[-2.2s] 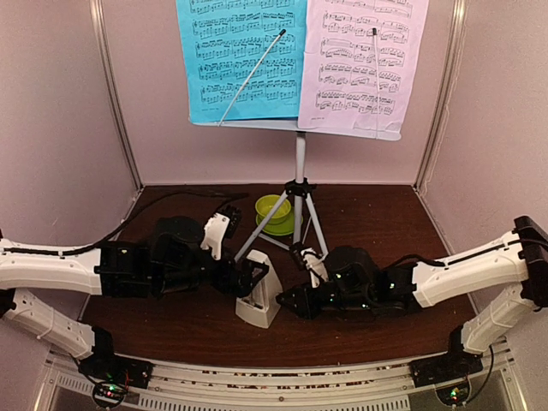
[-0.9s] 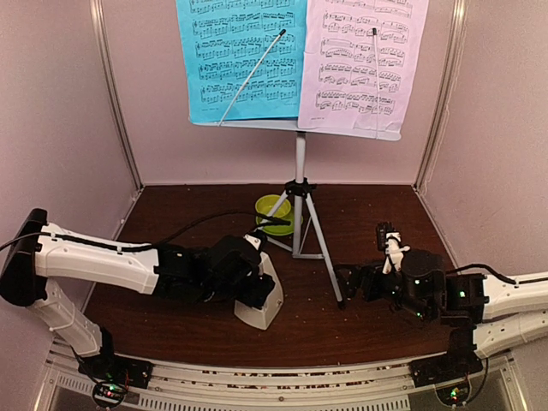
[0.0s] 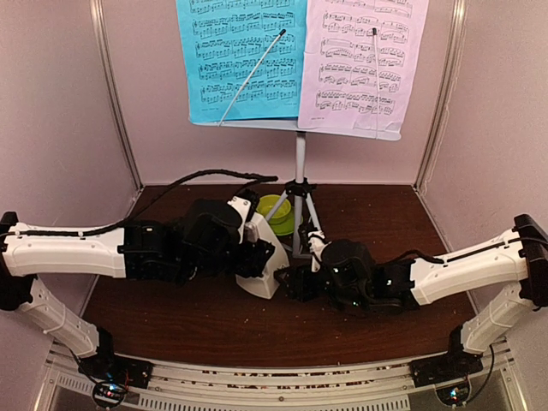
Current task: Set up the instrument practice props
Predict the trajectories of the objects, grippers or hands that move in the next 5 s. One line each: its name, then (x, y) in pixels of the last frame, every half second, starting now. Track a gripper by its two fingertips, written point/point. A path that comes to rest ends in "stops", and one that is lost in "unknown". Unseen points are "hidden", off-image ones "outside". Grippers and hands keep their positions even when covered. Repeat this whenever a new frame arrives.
white metronome: (262, 257) (259, 253) (259, 254) (259, 255) (260, 256) (262, 256) (264, 266) (268, 281) (275, 286) (278, 295) (278, 295)
clear plastic metronome cover: (250, 249) (245, 245) (245, 246) (244, 247) (245, 249) (246, 251) (252, 260) (262, 275) (268, 281) (270, 290) (270, 290)
robot's left gripper: (245, 238)/(271, 248) (241, 233)/(266, 244) (242, 238)/(268, 249) (242, 236)/(267, 247) (243, 237)/(268, 249) (245, 236)/(269, 250) (251, 250)/(275, 263) (259, 263)/(282, 274) (266, 266)/(288, 278) (267, 267)/(296, 288) (257, 255)/(281, 277)
robot's right gripper: (276, 274)/(294, 270) (277, 275)/(292, 272) (282, 273)/(287, 272) (281, 274)/(282, 274) (281, 274)/(281, 274) (283, 272)/(283, 272) (281, 271)/(293, 272) (295, 268)/(316, 267) (302, 269)/(326, 268) (300, 263)/(325, 261) (281, 252)/(306, 251)

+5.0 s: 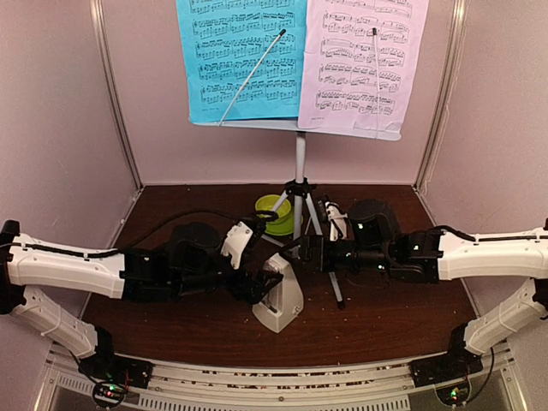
clear plastic metronome cover: (270, 290) (270, 290) (270, 290) (270, 290) (268, 290) (250, 294) (220, 290) (190, 281) (186, 275) (186, 275) hidden
robot's left gripper: (257, 255)/(281, 277) (262, 255)/(283, 275) (265, 257)/(281, 272) (269, 261)/(280, 273) (263, 264)/(274, 276) (244, 268)/(254, 279) (185, 269)/(198, 273) (183, 253)/(197, 257) (174, 238)/(199, 245) (188, 254)/(204, 260) (234, 290)/(245, 296)
robot's right gripper: (281, 252)/(306, 251) (280, 253)/(300, 260) (275, 257)/(293, 264) (278, 258)/(294, 265) (280, 260)/(295, 265) (279, 259)/(295, 263) (279, 258)/(295, 262) (278, 257)/(296, 261) (276, 256)/(298, 260) (305, 255)/(323, 259) (309, 300)/(319, 299)

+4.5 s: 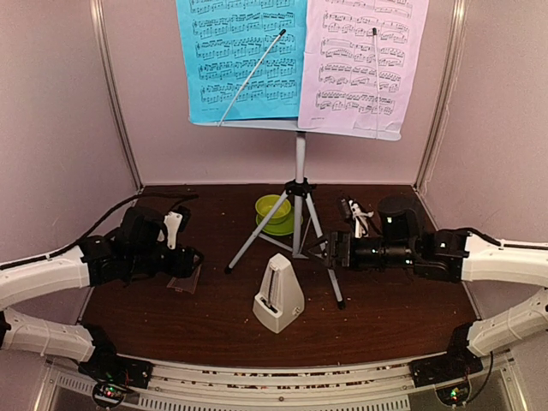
white metronome: (278, 295) (278, 295) (277, 294) (273, 289) (268, 284) (271, 284) stops
robot's left gripper: (186, 252)/(203, 257) (232, 289)/(243, 296) (243, 290)/(253, 295) (241, 295)/(251, 300) (237, 290)/(247, 295) (246, 297)/(255, 301) (241, 286)/(250, 290) stops
robot's right gripper: (302, 252)/(321, 255) (309, 299)/(319, 299) (302, 301)/(309, 301) (288, 295)/(296, 295) (283, 284)/(305, 280) (277, 290)/(302, 284) (269, 271)/(294, 266) (275, 268)/(290, 265) (282, 270)/(294, 268) (278, 275)/(301, 271) (265, 269)/(295, 264)

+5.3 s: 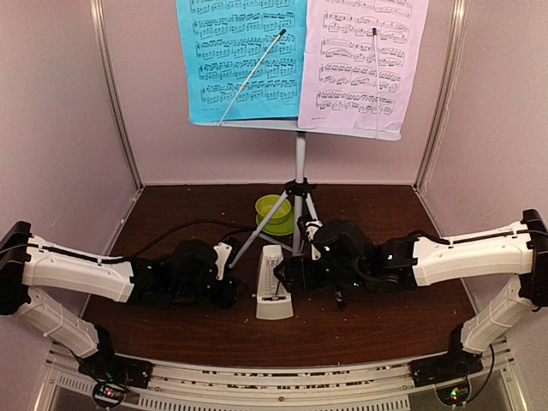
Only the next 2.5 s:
robot's left gripper: (238, 284)/(248, 289) (237, 284)/(247, 289) (191, 244)/(201, 246) (155, 178)/(170, 180) (137, 163)/(171, 166) (133, 219)/(164, 212)
robot's right gripper: (276, 272)/(307, 265) (309, 277)/(340, 271) (325, 246)/(356, 243) (367, 180)/(396, 185) (405, 156)/(432, 163) (415, 213)/(441, 220)

